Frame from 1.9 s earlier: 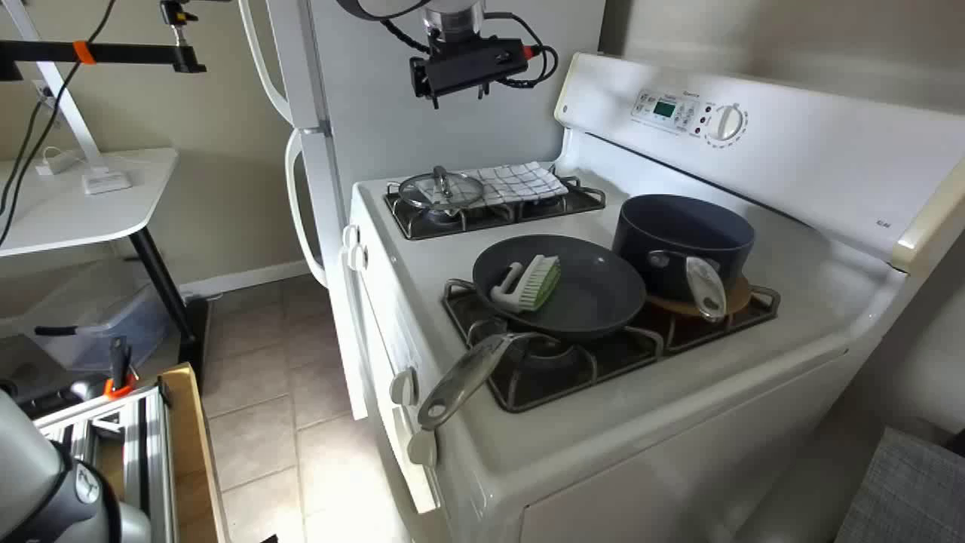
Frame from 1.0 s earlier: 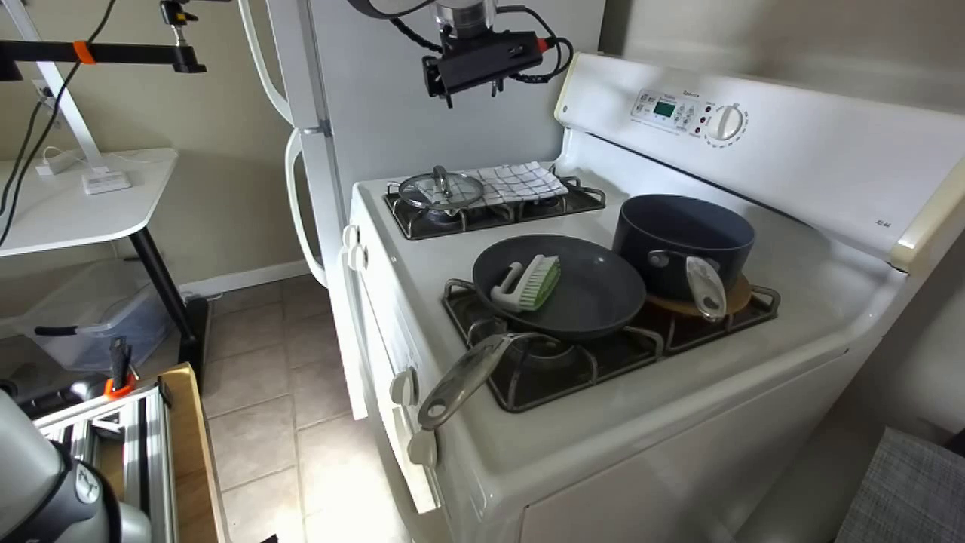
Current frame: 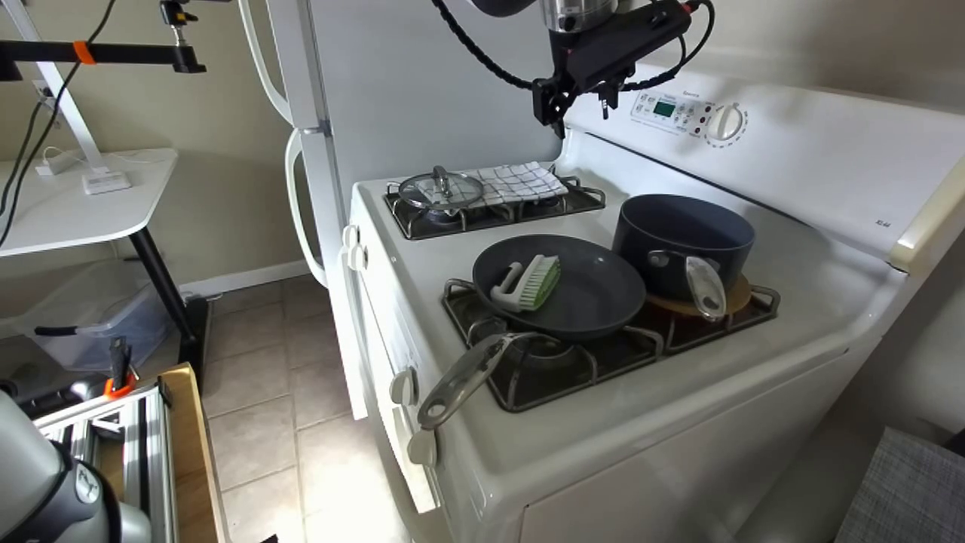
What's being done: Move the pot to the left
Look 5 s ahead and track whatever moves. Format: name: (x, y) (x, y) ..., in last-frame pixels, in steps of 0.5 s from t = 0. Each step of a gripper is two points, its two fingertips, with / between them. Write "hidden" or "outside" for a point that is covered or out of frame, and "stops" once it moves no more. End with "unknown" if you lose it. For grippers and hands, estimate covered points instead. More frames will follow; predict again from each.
gripper: (609, 108)/(562, 136) (608, 108)/(561, 136) (608, 108)/(561, 136) (609, 108)/(562, 136) (613, 107)/(565, 135) (634, 128)/(584, 155) (654, 118)/(594, 137) (669, 107)/(607, 126) (669, 107)/(607, 127) (673, 123)/(609, 141) (667, 155)/(605, 169)

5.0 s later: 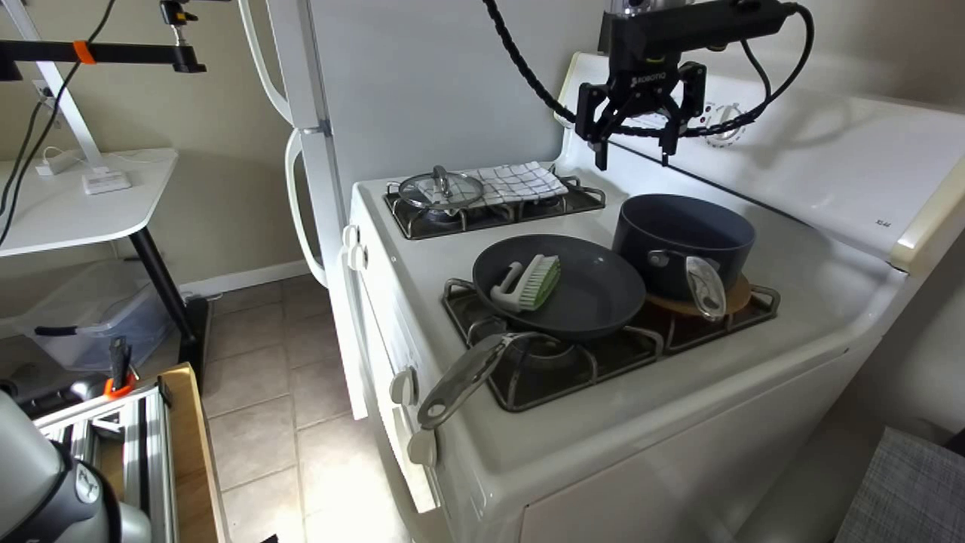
gripper: (667, 155)/(605, 169) (680, 173)/(613, 186) (680, 173)/(613, 186) (680, 173)/(613, 186) (680, 173)/(614, 186) (681, 194)/(614, 203) (670, 217)/(601, 218) (651, 228)/(609, 227) (645, 233)/(600, 230) (643, 237)/(595, 233) (629, 243)/(600, 240)

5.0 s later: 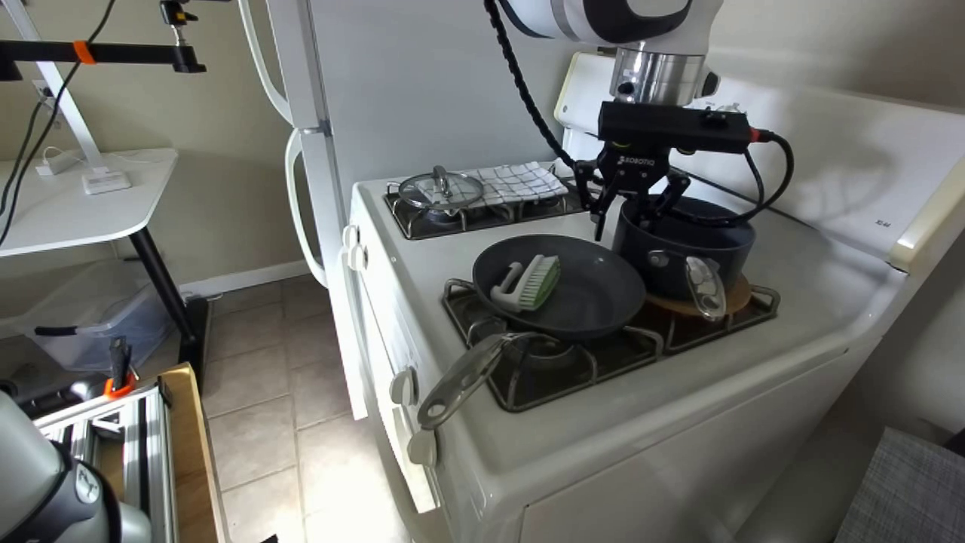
dark saucepan with steel handle: (683, 252) (692, 253) (690, 237) (688, 220) (657, 187) (624, 153) (583, 135) (534, 131) (530, 140) (529, 150) (528, 154)
gripper: (629, 243)/(600, 240) (625, 237)/(624, 237) (625, 236)/(625, 236) (628, 210)/(627, 210) (614, 185)/(614, 185) (582, 151)/(582, 151) (540, 137)/(540, 137) (496, 137)/(496, 137) (483, 146)/(482, 146) (498, 155)/(498, 155) (501, 158)/(500, 158)

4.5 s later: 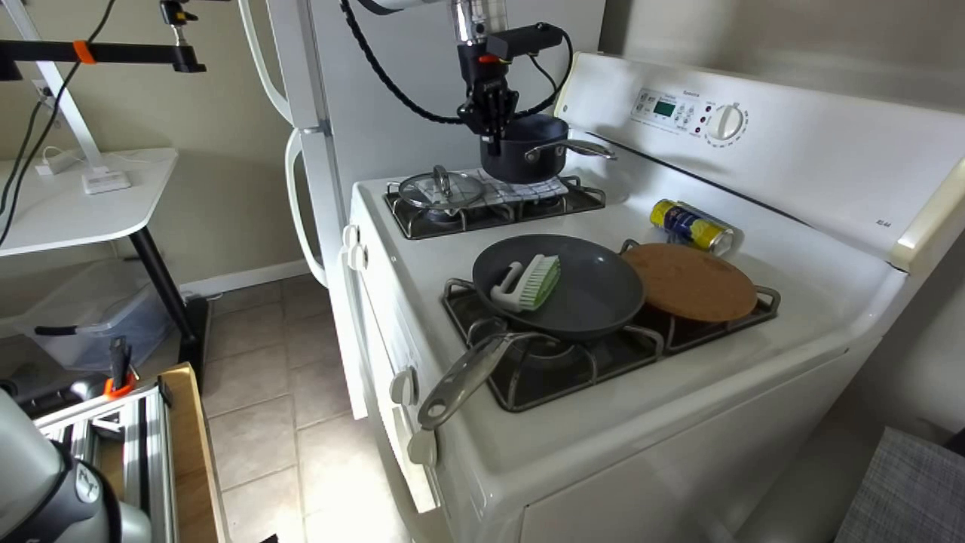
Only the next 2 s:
gripper: (498, 155)/(497, 155) (500, 158)/(500, 158) (499, 163)/(499, 163) (501, 167)/(501, 167) (523, 145)/(506, 153)

